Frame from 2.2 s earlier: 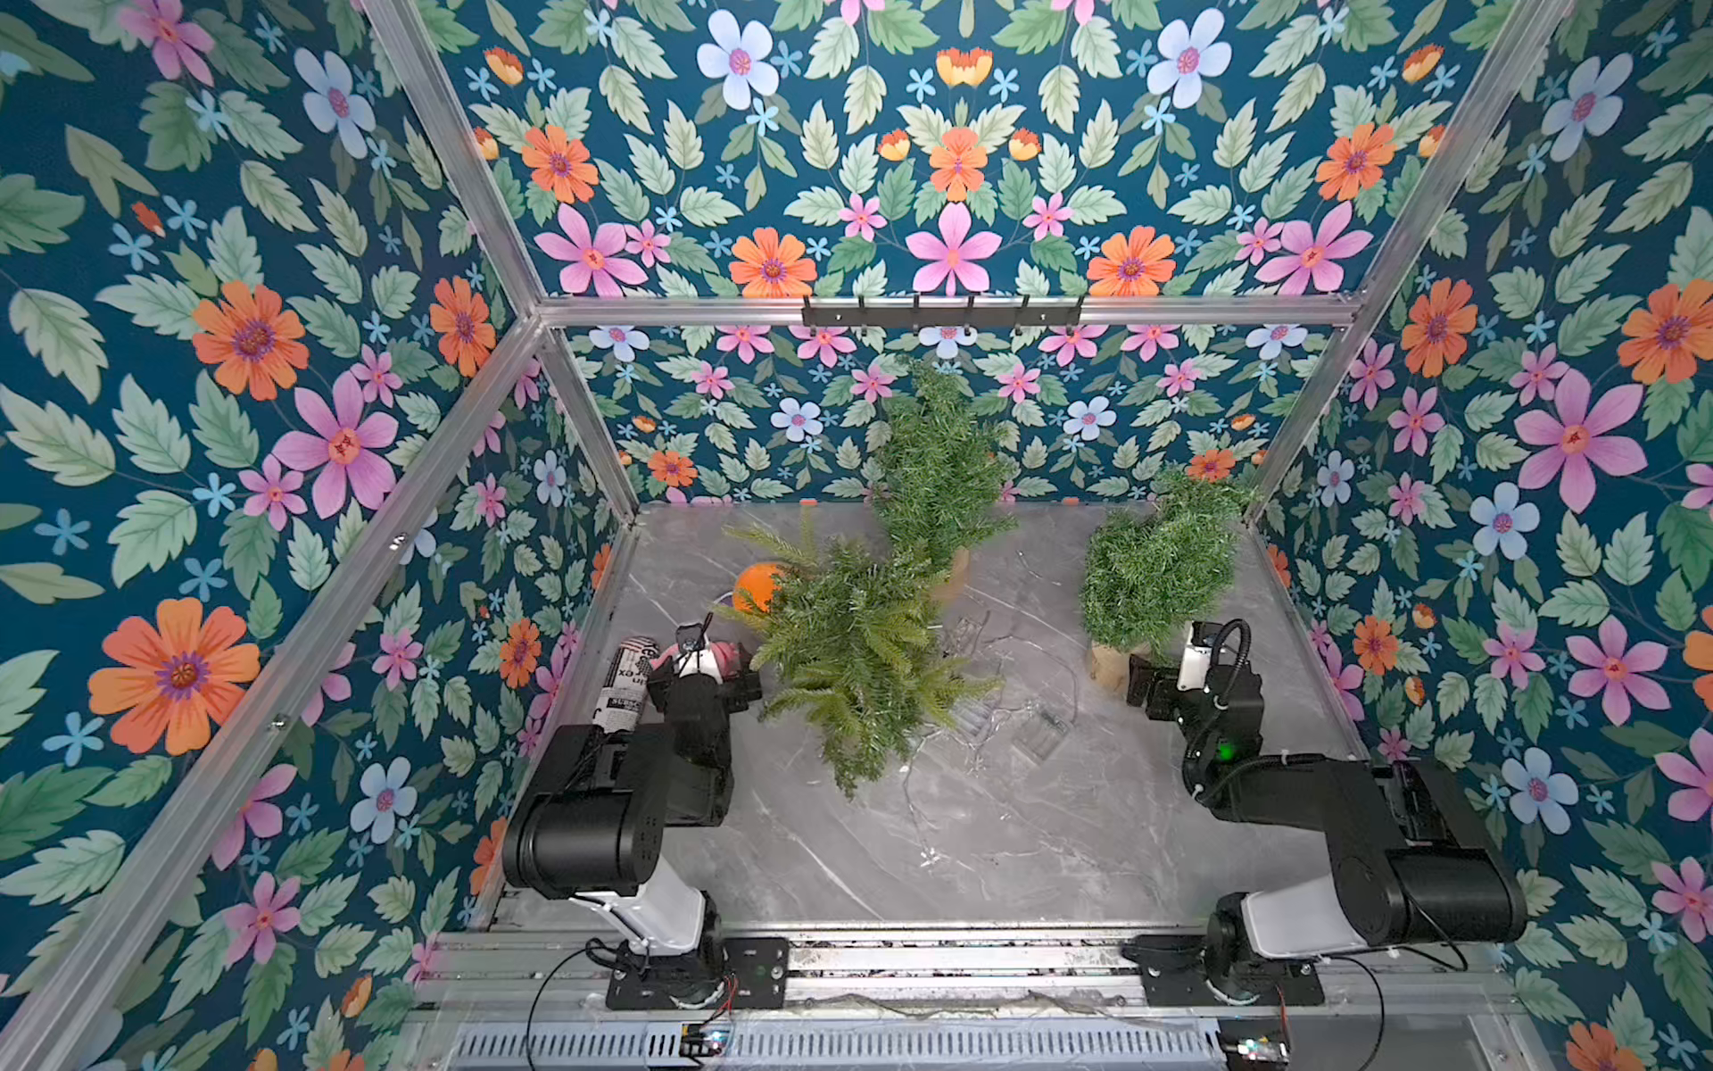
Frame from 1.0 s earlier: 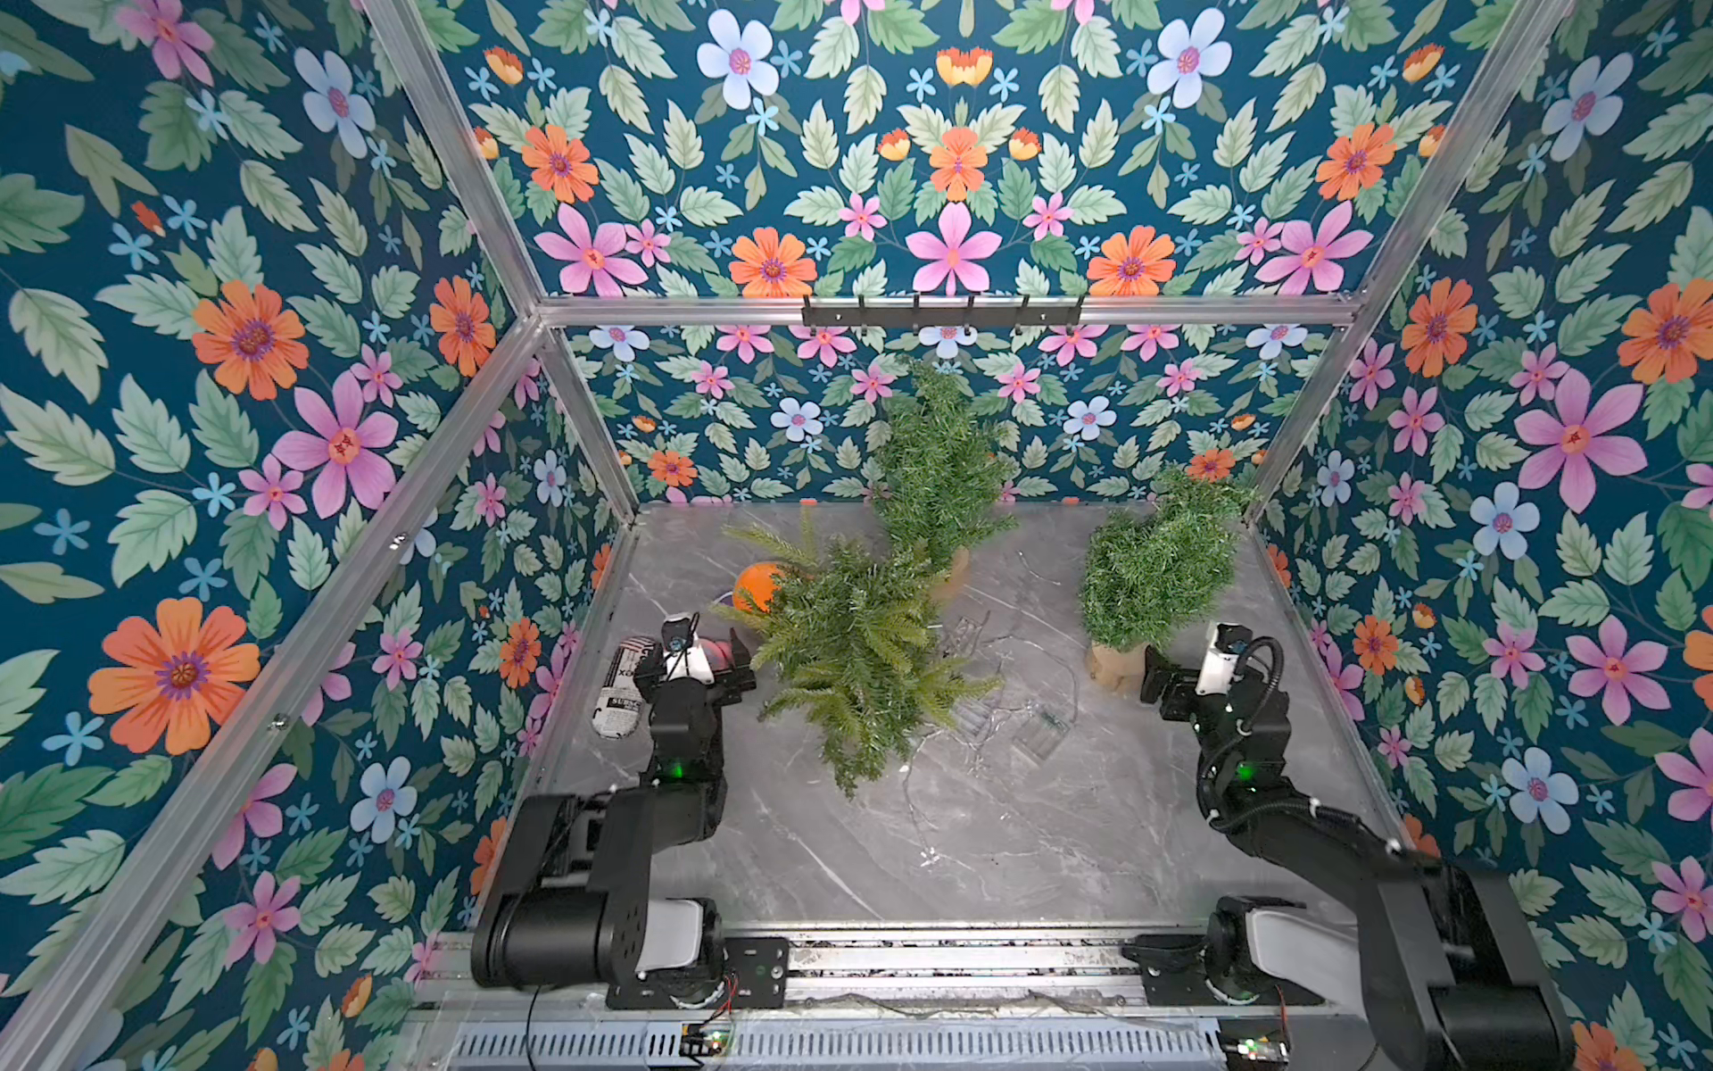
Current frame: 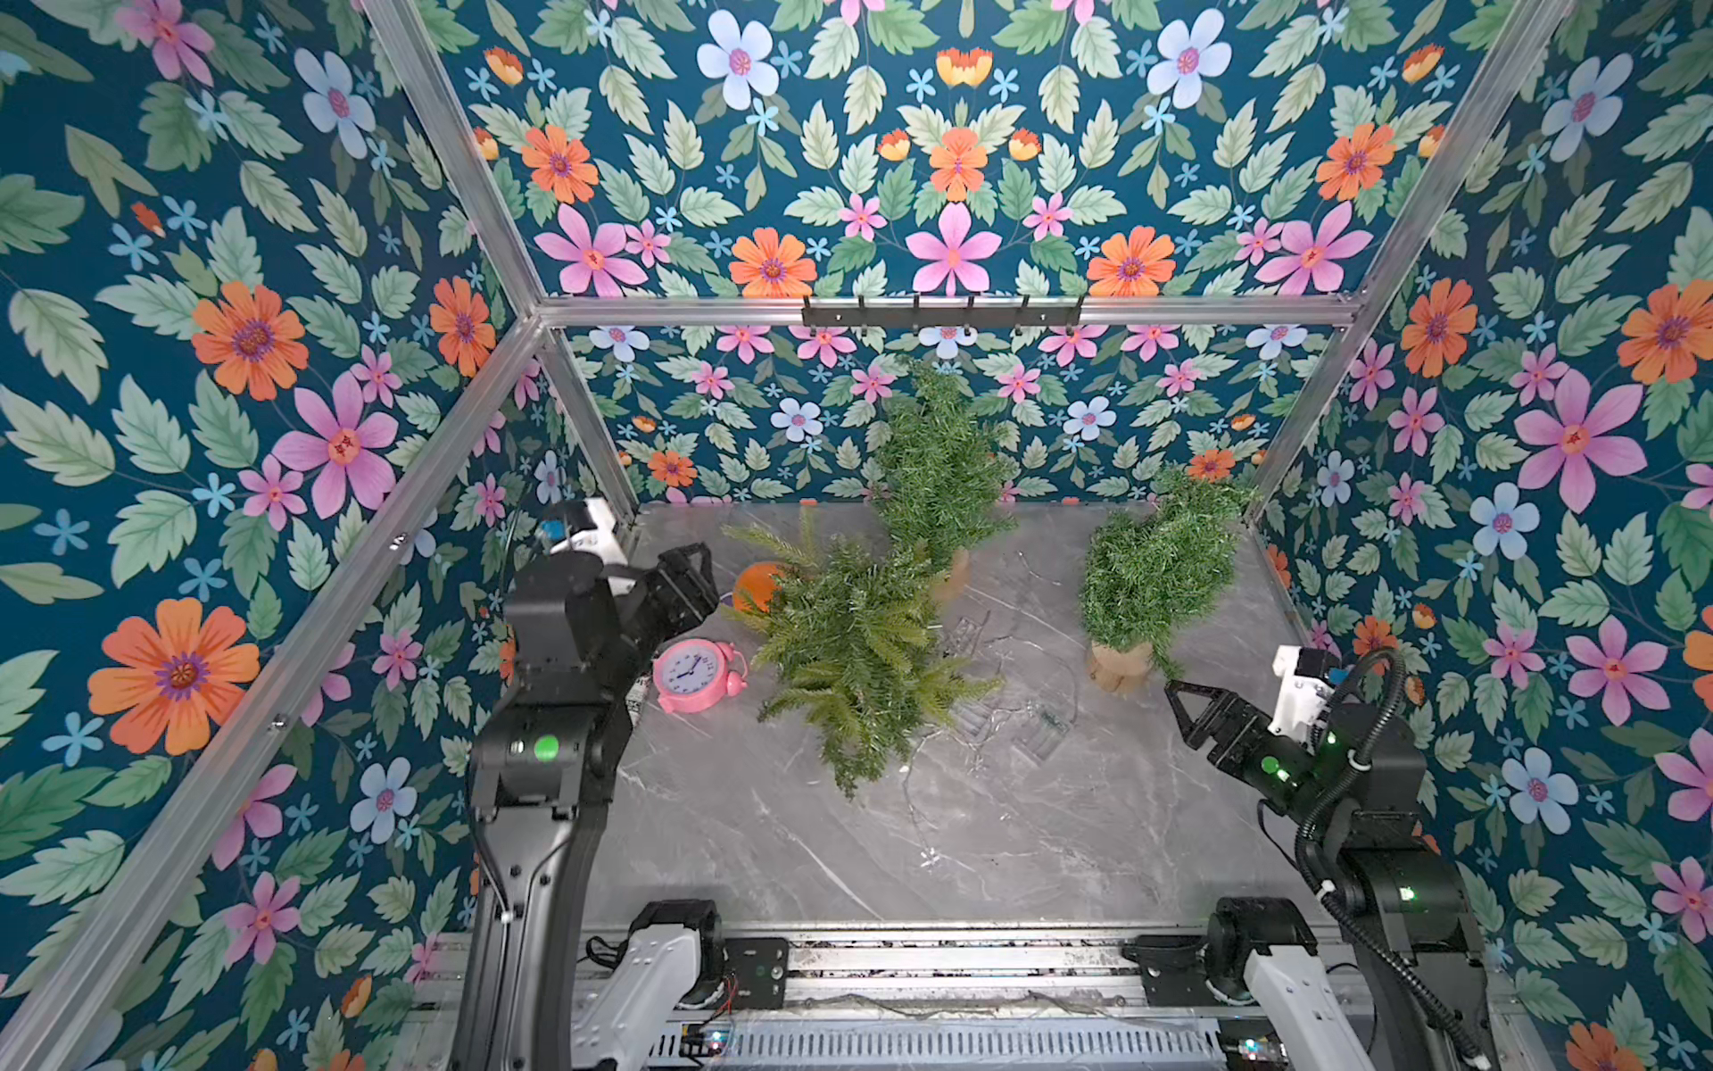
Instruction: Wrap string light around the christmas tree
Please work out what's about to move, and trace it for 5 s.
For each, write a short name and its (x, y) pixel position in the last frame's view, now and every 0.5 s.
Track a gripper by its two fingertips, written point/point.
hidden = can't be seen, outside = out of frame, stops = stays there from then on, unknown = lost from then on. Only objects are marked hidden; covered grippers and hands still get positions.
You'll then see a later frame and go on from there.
small fir christmas tree: (856, 651) (856, 651) (859, 655) (867, 677) (878, 702) (886, 726) (884, 744) (881, 760) (876, 763) (874, 754) (872, 749)
robot's left gripper: (660, 571)/(706, 549) (825, 525)/(878, 531) (826, 574)/(861, 580) (846, 576)/(847, 576) (856, 582)/(856, 582) (883, 638)/(884, 638) (883, 638)/(884, 638) (861, 647)/(889, 652) (841, 627)/(896, 640) (779, 590)/(841, 599) (752, 574)/(821, 583)
robot's right gripper: (1167, 686)/(1205, 709) (1096, 728)/(1144, 736) (1094, 740)/(1143, 749) (1087, 746)/(1134, 755) (1072, 749)/(1116, 757) (1047, 736)/(1093, 744) (1028, 735)/(1080, 749) (1024, 727)/(1081, 748) (1017, 721)/(1072, 742) (1027, 726)/(1070, 740) (1042, 741)/(1074, 751)

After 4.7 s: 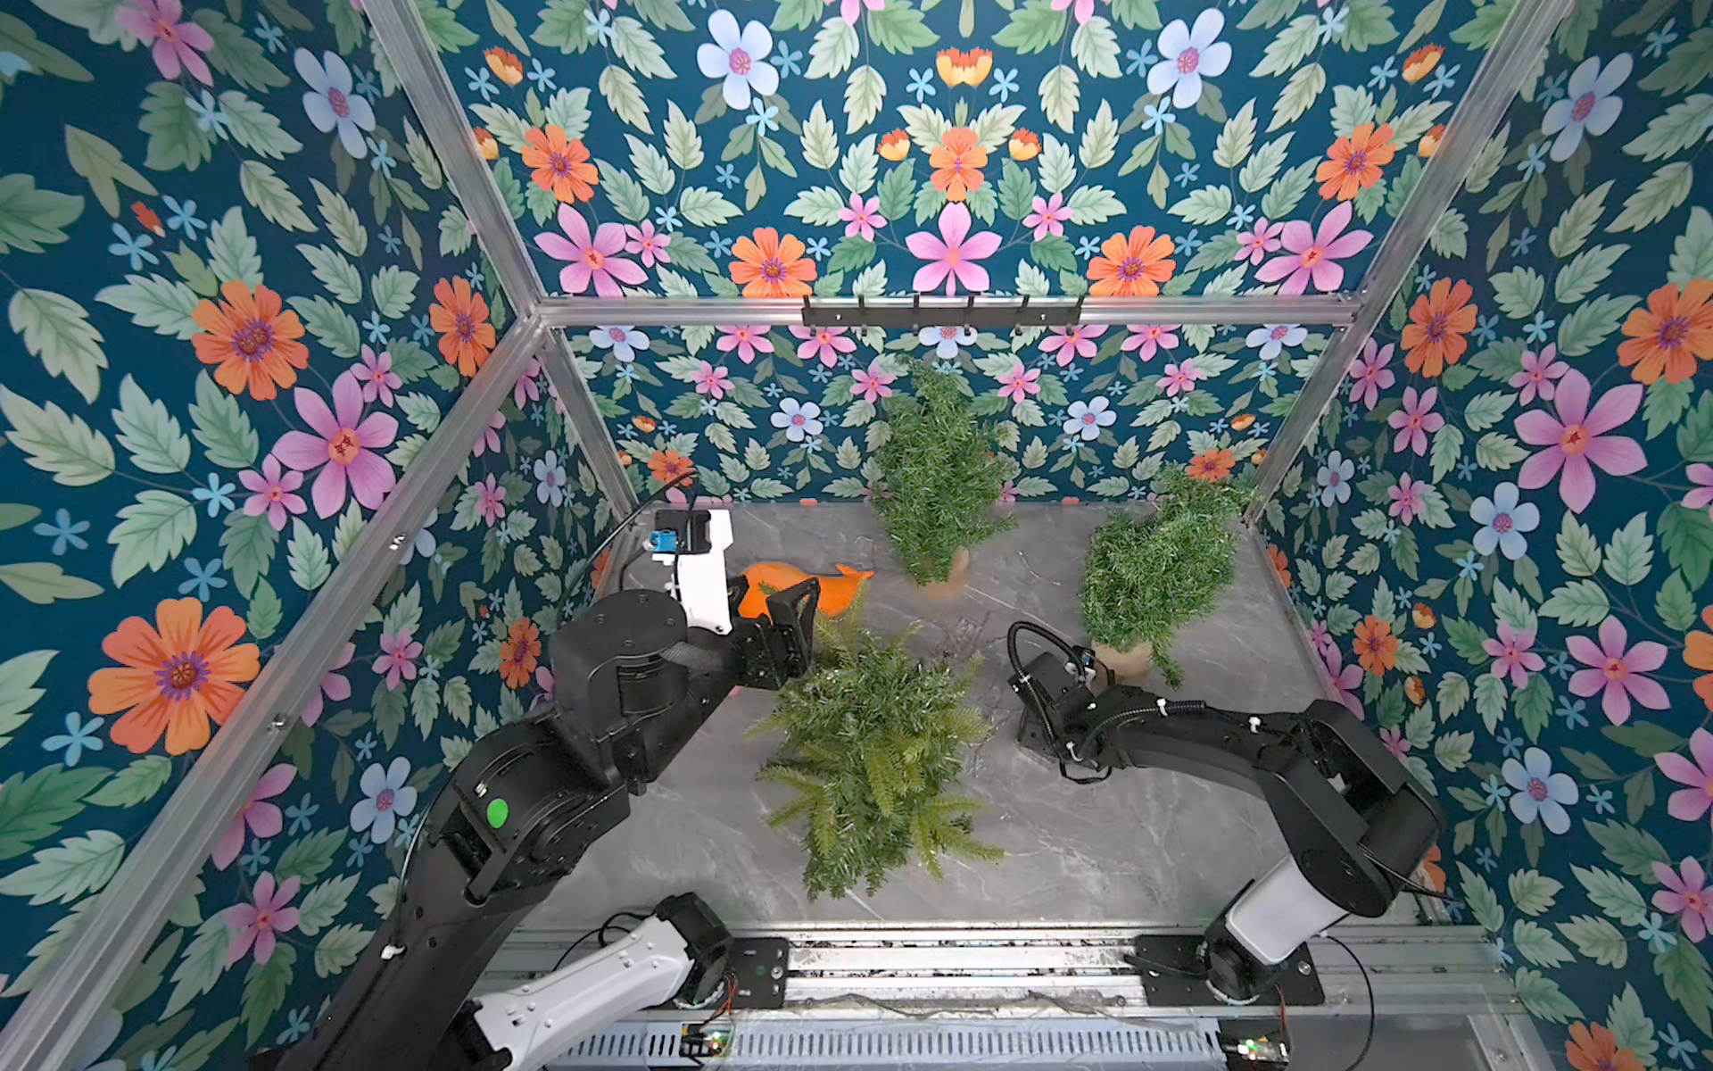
string light with clear battery box: (1004, 715) (1025, 702) (1054, 656) (1092, 562) (1145, 467) (1249, 392) (1367, 363) (1447, 372) (1487, 392) (1522, 416) (1524, 421)
robot's left gripper: (756, 581)/(822, 587) (754, 563)/(822, 574) (792, 464)/(873, 487) (824, 414)/(894, 438) (905, 450)/(961, 506) (1005, 496)/(1044, 574) (1118, 573)/(1150, 667) (1149, 673)/(1206, 751) (1145, 725)/(1200, 798) (1170, 708)/(1229, 772) (1164, 707)/(1210, 753)
robot's right gripper: (1031, 728)/(1070, 740) (1051, 727)/(1083, 737) (1067, 626)/(1101, 626) (1112, 501)/(1147, 497) (1164, 374)/(1191, 366) (1304, 282)/(1314, 274) (1454, 244)/(1441, 240) (1538, 267)/(1515, 264) (1564, 280)/(1536, 279) (1674, 285)/(1628, 281) (1675, 297)/(1629, 290)

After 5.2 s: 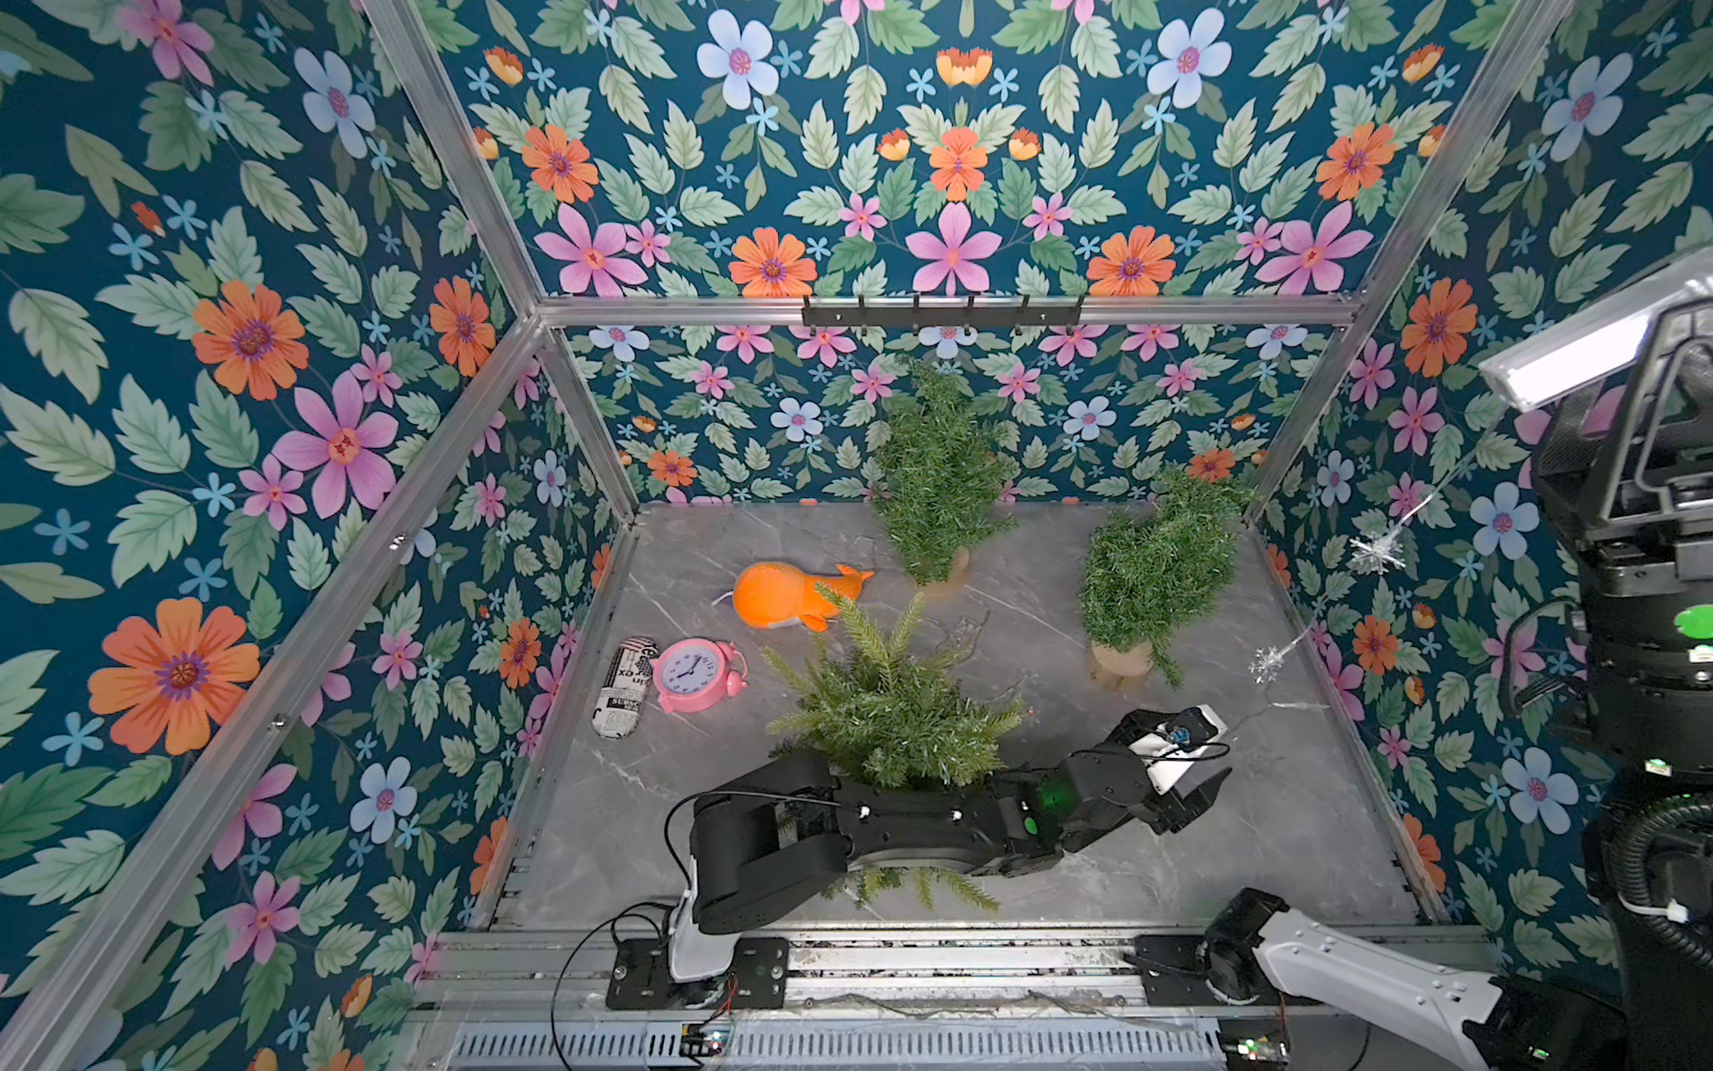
small fir christmas tree: (899, 744) (902, 744) (880, 737) stops
string light with clear battery box: (1515, 420) (1499, 418) (1479, 461) (1437, 512) (1353, 552) (1216, 581) (1134, 598) (1120, 629) (1109, 653) (1097, 667) (1105, 677)
robot's left gripper: (1182, 716)/(1224, 764) (1220, 734)/(1227, 744) (1239, 704)/(1239, 704) (1252, 650)/(1252, 650) (1211, 603)/(1211, 603) (1015, 447)/(1015, 447) (858, 362)/(858, 362) (780, 485)/(780, 485) (780, 578)/(780, 578) (786, 648)/(786, 648) (820, 701)/(820, 701)
robot's right gripper: (1654, 296)/(1611, 290) (1599, 302)/(1562, 297) (1546, 374)/(1529, 366) (1496, 441)/(1499, 432) (1428, 490)/(1445, 484) (1266, 535)/(1289, 525) (1151, 541)/(1178, 533) (1143, 601)/(1171, 588) (1135, 632)/(1163, 618) (1117, 654)/(1143, 638) (1129, 656)/(1152, 637)

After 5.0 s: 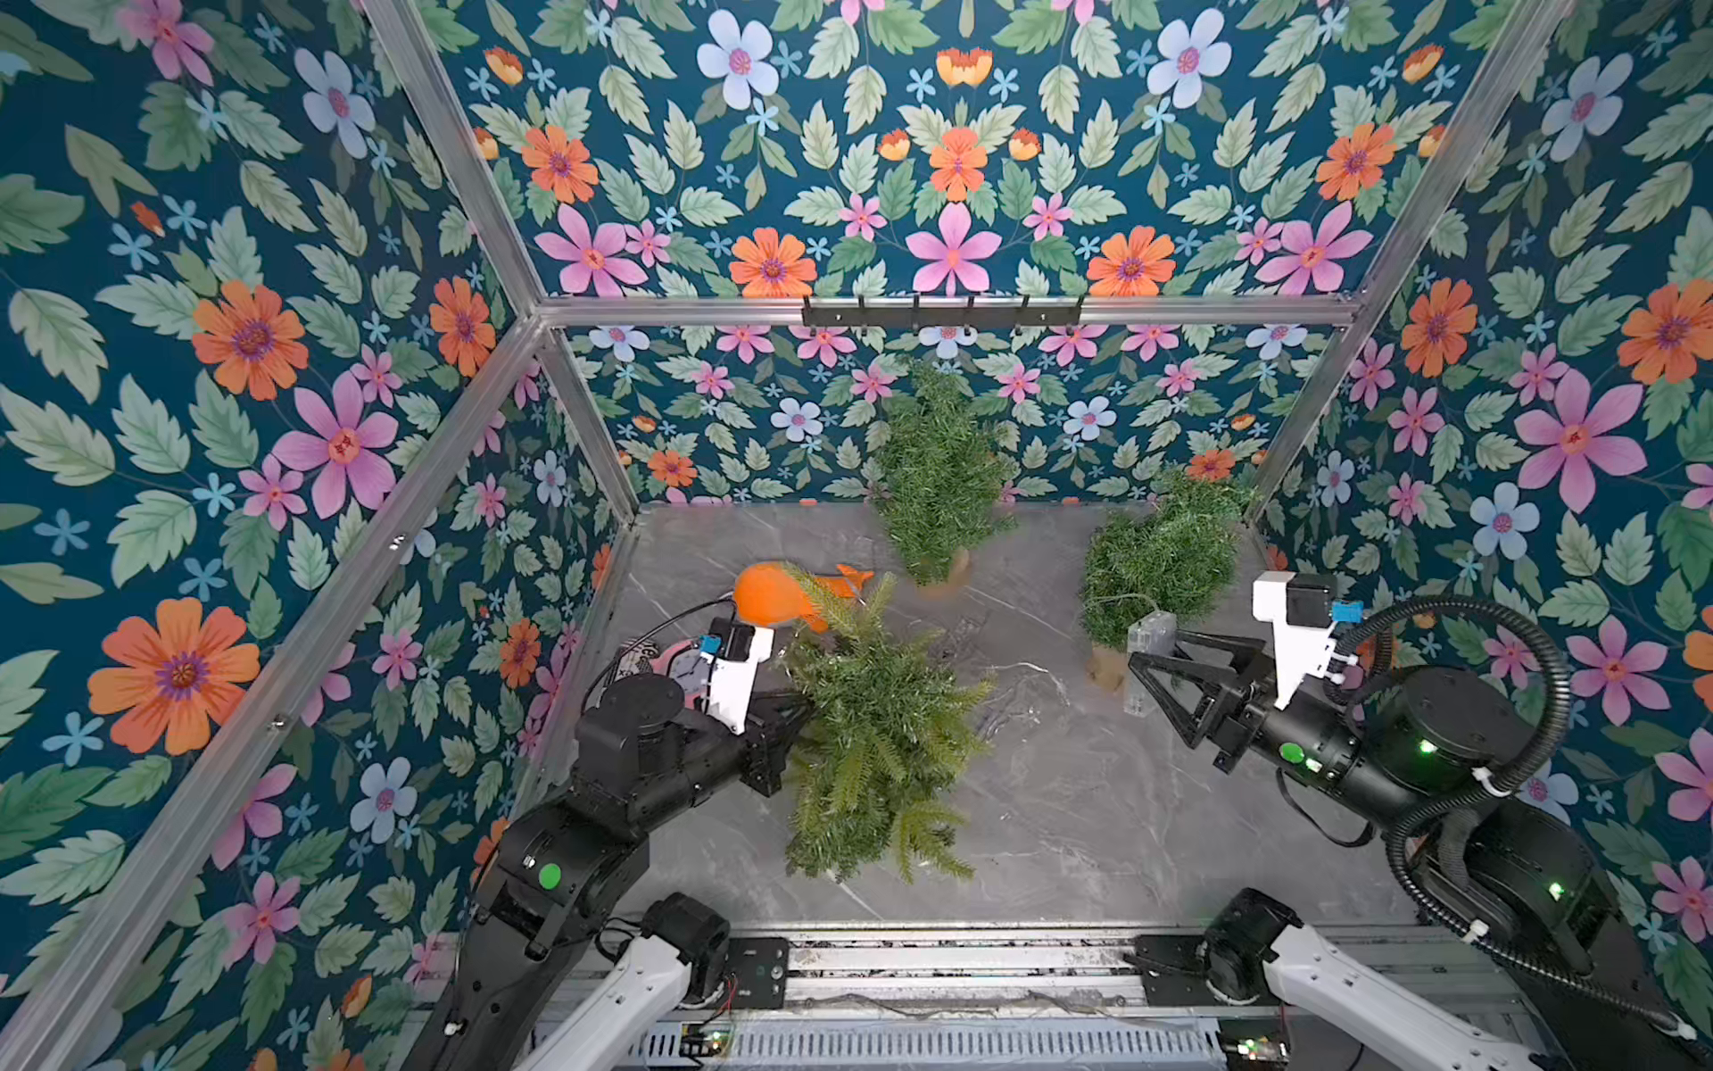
string light with clear battery box: (1105, 677) (1095, 699) (1028, 750) (931, 797) (956, 761) (1030, 674) (1067, 644) (1066, 642) (1067, 572) (1039, 528) (972, 587)
robot's left gripper: (820, 701)/(820, 701) (774, 651)/(833, 680) (762, 634)/(819, 647) (774, 632)/(818, 637) (747, 630)/(800, 630) (733, 628)/(789, 622) (732, 627)/(789, 620) (728, 621)/(786, 613) (721, 618)/(779, 609) (710, 621)/(769, 611) (706, 625)/(764, 614)
robot's right gripper: (1129, 656)/(1152, 637) (1124, 688)/(1133, 659) (1054, 791)/(1049, 744) (914, 853)/(916, 789) (956, 803)/(966, 741) (1058, 669)/(1091, 625) (1045, 634)/(1087, 592) (1073, 655)/(1115, 630) (1058, 516)/(1104, 494) (1041, 463)/(1088, 432) (962, 581)/(1001, 530)

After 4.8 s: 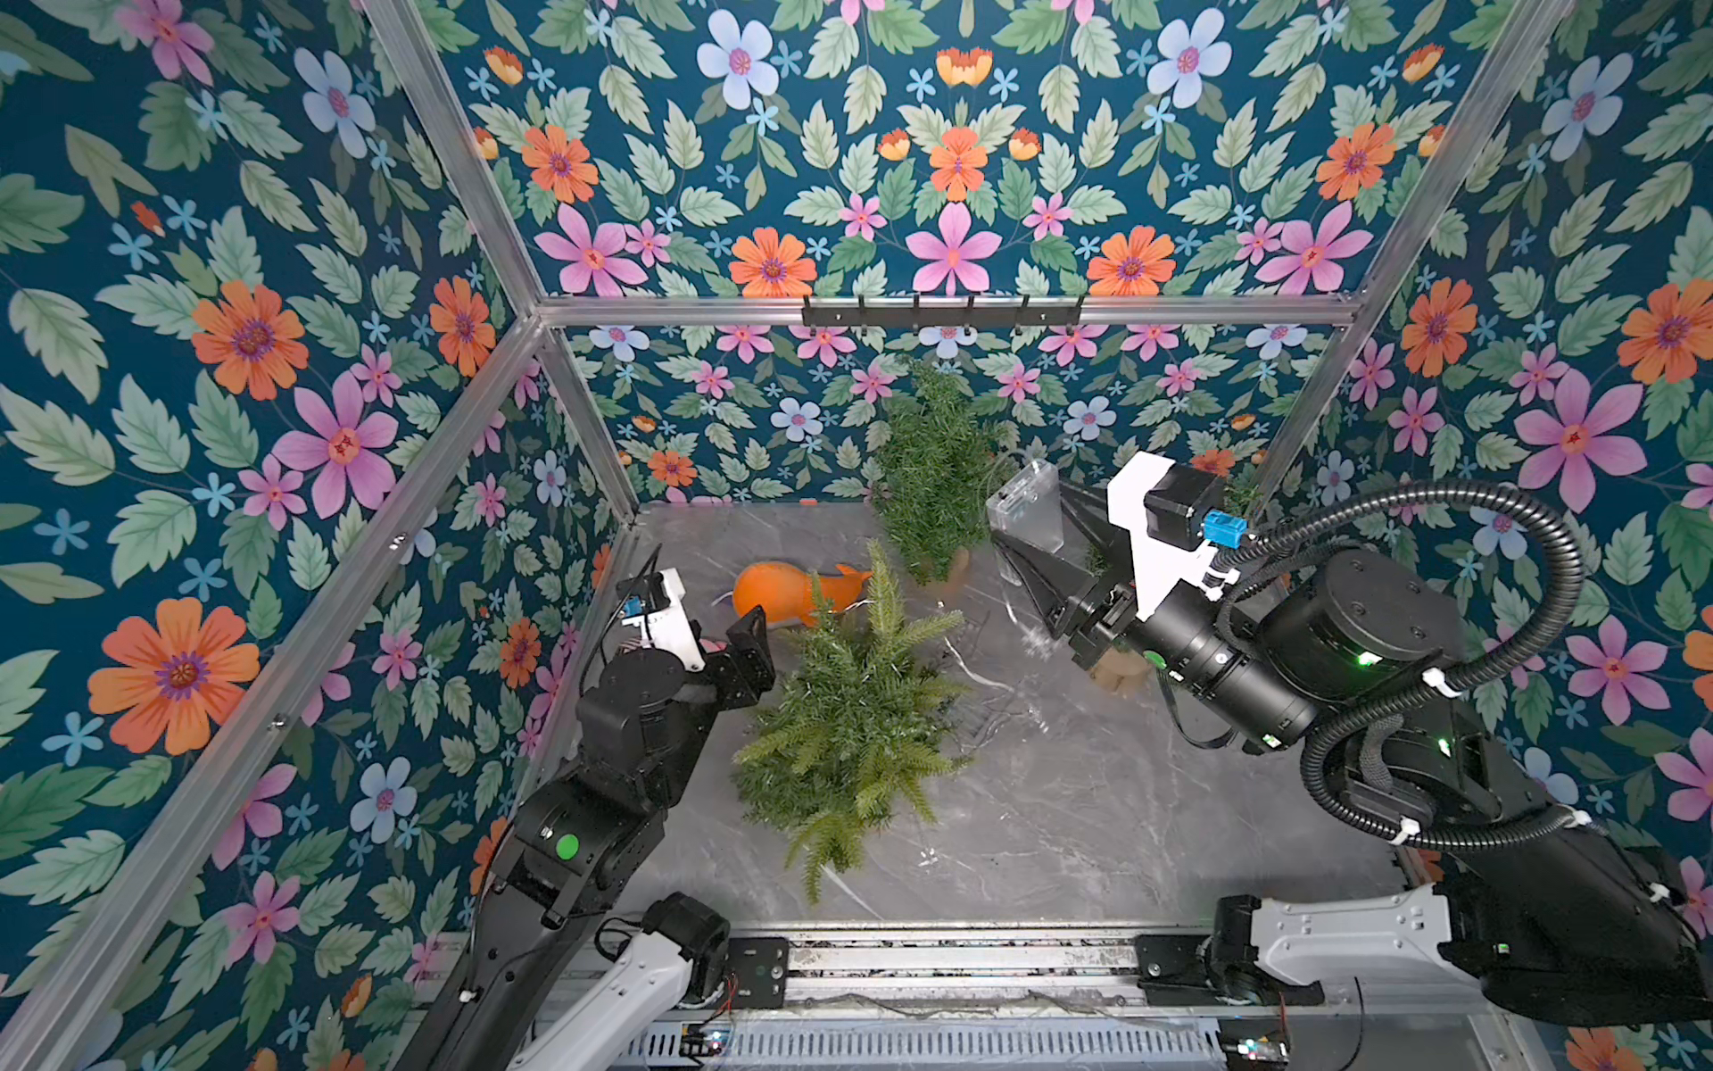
string light with clear battery box: (1020, 544) (899, 653) (867, 736) (860, 743) (885, 704) (961, 619) (1019, 612) (1080, 588) (1033, 616) (907, 707) (840, 795)
robot's right gripper: (995, 532)/(1037, 488) (867, 664)/(906, 596) (830, 767)/(863, 686) (813, 845)/(841, 756) (834, 716)/(885, 631) (960, 588)/(1023, 529) (997, 619)/(1049, 567) (1063, 581)/(1121, 529) (1011, 626)/(1055, 552) (890, 726)/(921, 646) (832, 827)/(849, 749)

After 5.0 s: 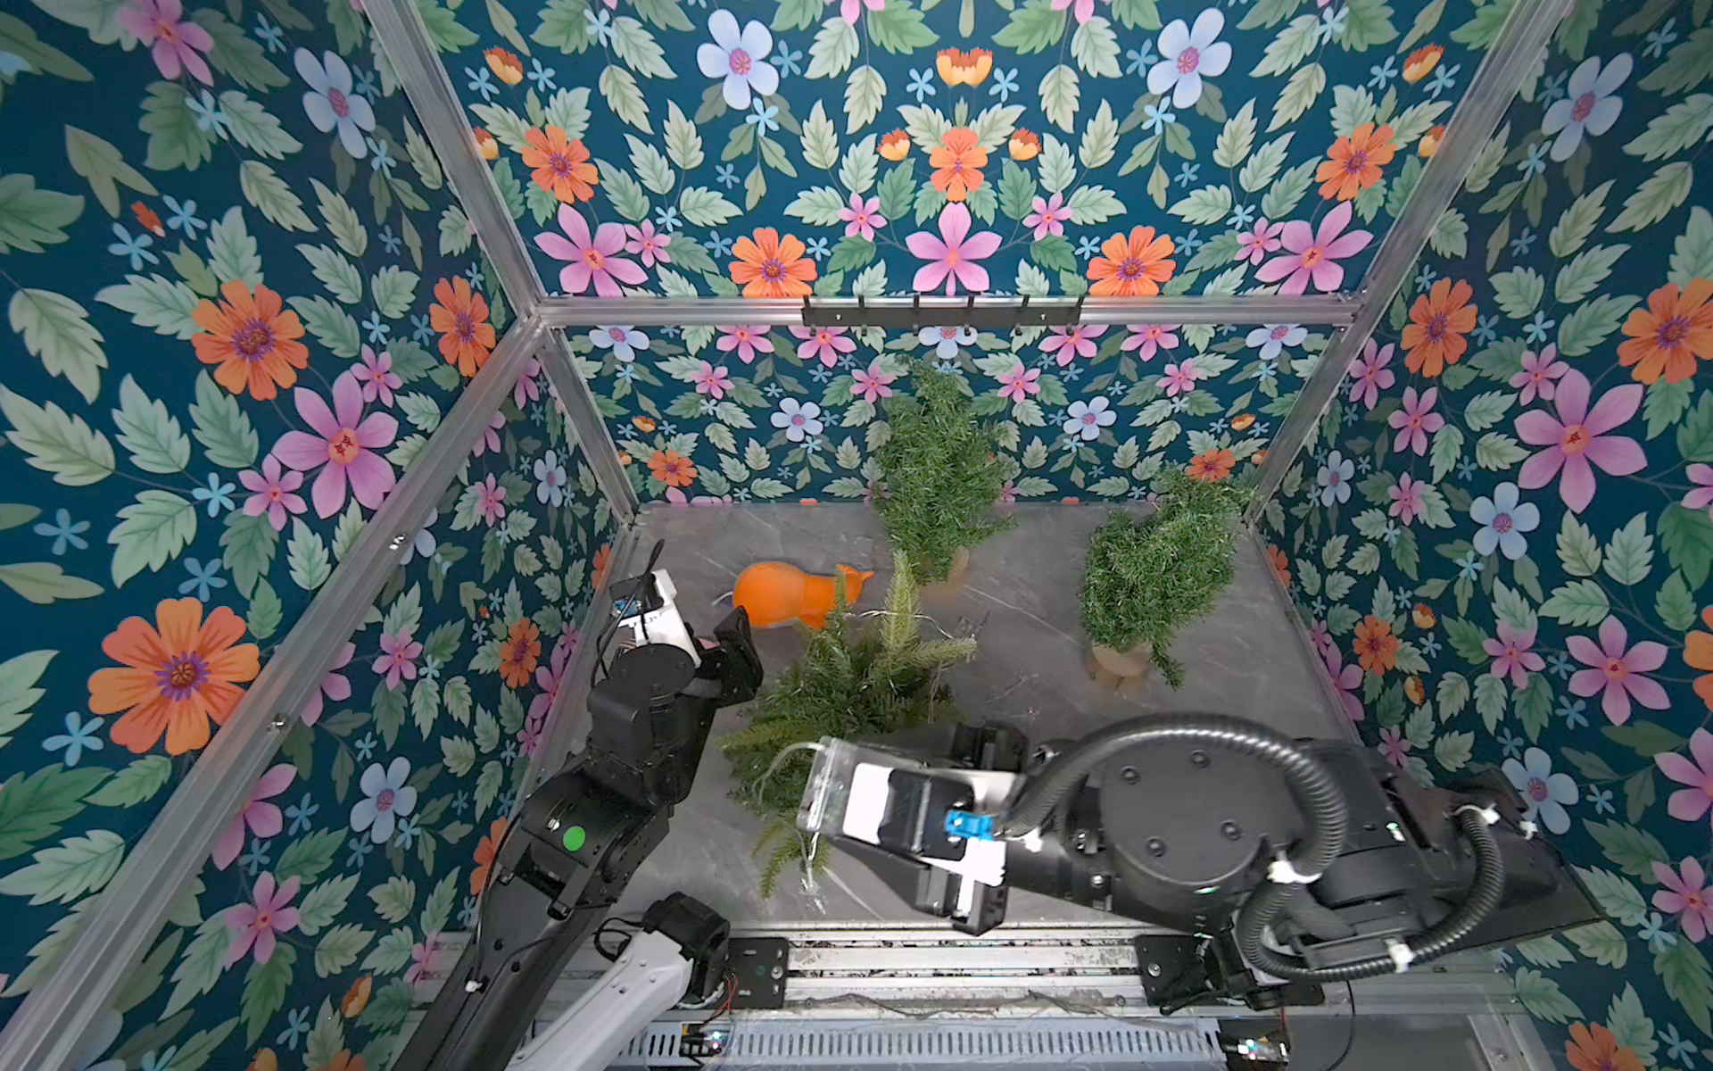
string light with clear battery box: (840, 795) (726, 791) (688, 768) (682, 740) (706, 716) (721, 708) (731, 709) (738, 705) (739, 704) (742, 696) (747, 686)
robot's left gripper: (694, 626)/(745, 613) (609, 639)/(660, 614) (528, 678)/(576, 645) (590, 650)/(637, 633) (655, 641)/(695, 634) (695, 645)/(723, 641) (717, 636)/(727, 634) (689, 655)/(698, 651) (673, 686)/(682, 681) (694, 651)/(704, 645) (705, 650)/(715, 644)
robot's right gripper: (832, 827)/(849, 749) (714, 817)/(728, 751) (698, 776)/(707, 718) (693, 714)/(705, 660) (709, 683)/(721, 632) (713, 680)/(725, 628) (727, 680)/(736, 643) (741, 691)/(772, 600) (789, 674)/(836, 580) (860, 667)/(918, 583) (907, 668)/(969, 602)

